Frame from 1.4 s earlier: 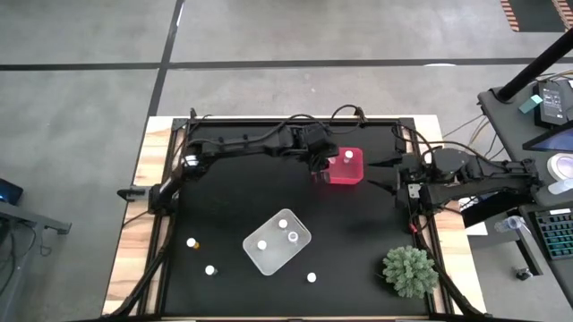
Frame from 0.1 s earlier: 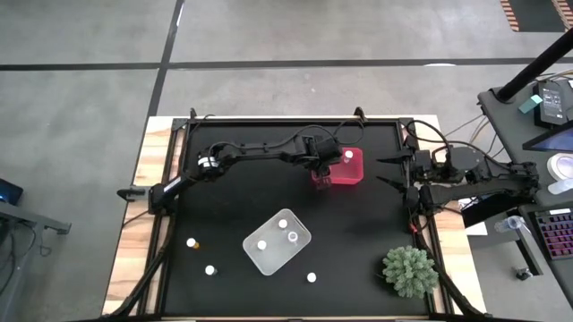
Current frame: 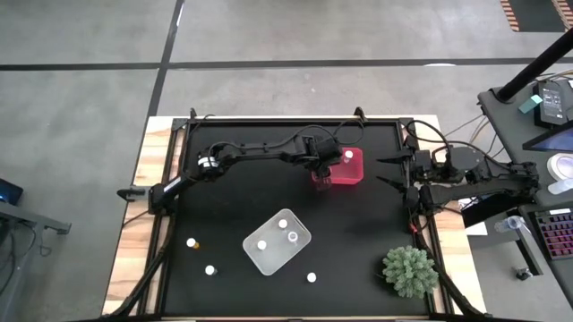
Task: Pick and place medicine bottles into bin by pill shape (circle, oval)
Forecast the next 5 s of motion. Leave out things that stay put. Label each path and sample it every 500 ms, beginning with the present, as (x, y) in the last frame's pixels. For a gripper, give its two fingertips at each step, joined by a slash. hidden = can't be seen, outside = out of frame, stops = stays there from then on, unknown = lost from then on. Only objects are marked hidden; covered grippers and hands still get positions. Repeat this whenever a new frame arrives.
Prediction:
left gripper: (321, 150)/(321, 160) (321, 149)/(321, 161) (321, 148)/(321, 162) (322, 146)/(323, 162) (323, 170)/(322, 186) (295, 198)/(291, 214) (263, 219)/(255, 233) (234, 248)/(223, 260) (219, 262)/(207, 274) (216, 264)/(204, 276) (216, 265)/(205, 275)
right gripper: (375, 160)/(375, 176) (375, 160)/(375, 176) (375, 160)/(375, 176) (375, 161)/(374, 176) (374, 157)/(373, 173) (359, 149)/(354, 163) (352, 150)/(346, 164) stops

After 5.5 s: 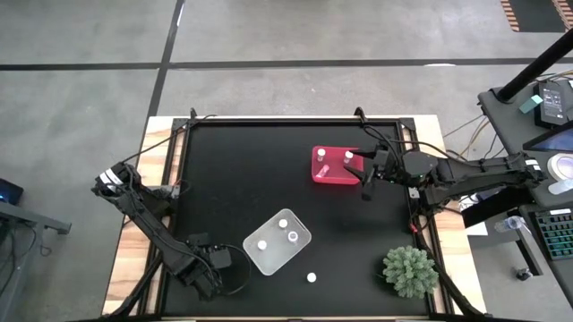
left gripper: (214, 267)/(207, 274) (214, 267)/(207, 274) (237, 249)/(231, 257) (260, 232)/(255, 240) (276, 228)/(271, 237) (280, 226)/(277, 235) (278, 226)/(275, 236) stops

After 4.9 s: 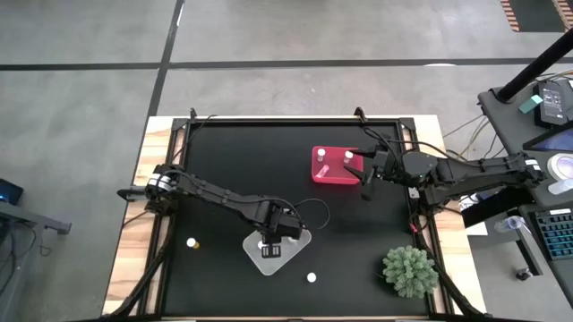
left gripper: (276, 228)/(272, 238) (276, 225)/(271, 239) (274, 221)/(269, 236) (272, 216)/(268, 232) (272, 216)/(268, 232) (253, 222)/(246, 236) (229, 231)/(219, 243) (211, 234)/(200, 246) (202, 236)/(190, 248) (198, 237)/(187, 249) (196, 239)/(189, 247)

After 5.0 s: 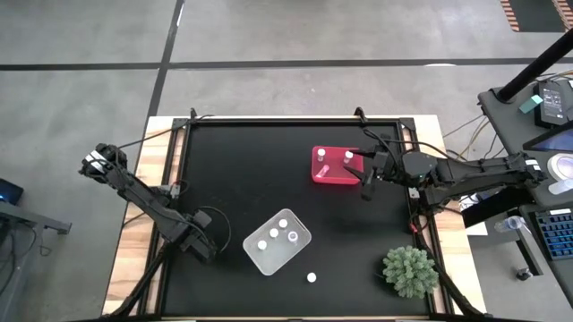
amber white-capped medicine bottle: hidden hidden hidden hidden (267, 218) (287, 210) (294, 204) (296, 201) (304, 195) (315, 186) (316, 180)
left gripper: (196, 239)/(189, 247) (203, 236)/(196, 244) (211, 233)/(204, 241) (230, 224)/(225, 232) (264, 212)/(260, 221) (284, 205)/(282, 215) (290, 200)/(289, 209) (292, 196)/(292, 207) (290, 187)/(288, 203) (284, 180)/(282, 201) (285, 177)/(283, 199)
right gripper: (349, 150)/(344, 165) (348, 151)/(343, 167) (348, 152)/(343, 168) (336, 162)/(334, 179) (311, 180)/(313, 199) (297, 190)/(301, 208) (296, 193)/(299, 210) (298, 195)/(300, 207) (307, 190)/(308, 200) (316, 183)/(317, 192) (316, 177)/(316, 186)

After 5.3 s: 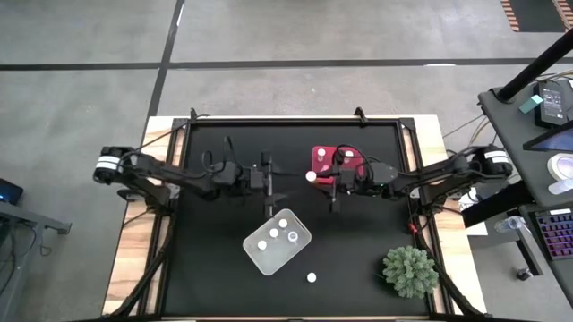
left gripper: (294, 174)/(292, 195) (311, 171)/(311, 189) (314, 171)/(314, 188) (314, 172)/(314, 186) (312, 174)/(312, 187) stops

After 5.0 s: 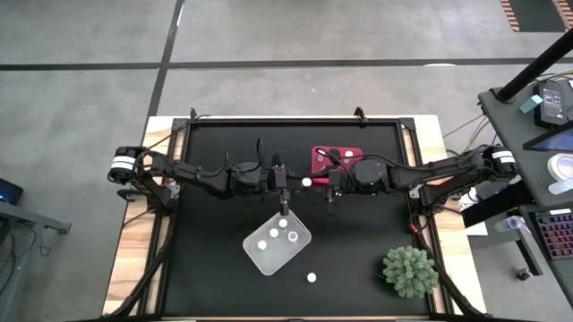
amber white-capped medicine bottle: (306, 182) (308, 180) (314, 163) (328, 153) (338, 155) (341, 159) stops
left gripper: (311, 176)/(311, 188) (307, 174)/(307, 193) (296, 171)/(296, 191) (290, 169)/(290, 189) (289, 168)/(289, 189) (289, 168)/(289, 189) (289, 168)/(289, 189) (292, 175)/(291, 195) (304, 197)/(299, 218) (317, 241)/(308, 260) (317, 266)/(307, 282)
right gripper: (305, 177)/(304, 187) (307, 176)/(306, 185) (315, 159)/(312, 168) (330, 151)/(325, 160) (340, 153)/(336, 162) (343, 155)/(338, 165) (343, 153)/(337, 167) (344, 155)/(339, 168) (353, 165)/(351, 179) (360, 183)/(360, 198) (358, 195)/(358, 209)

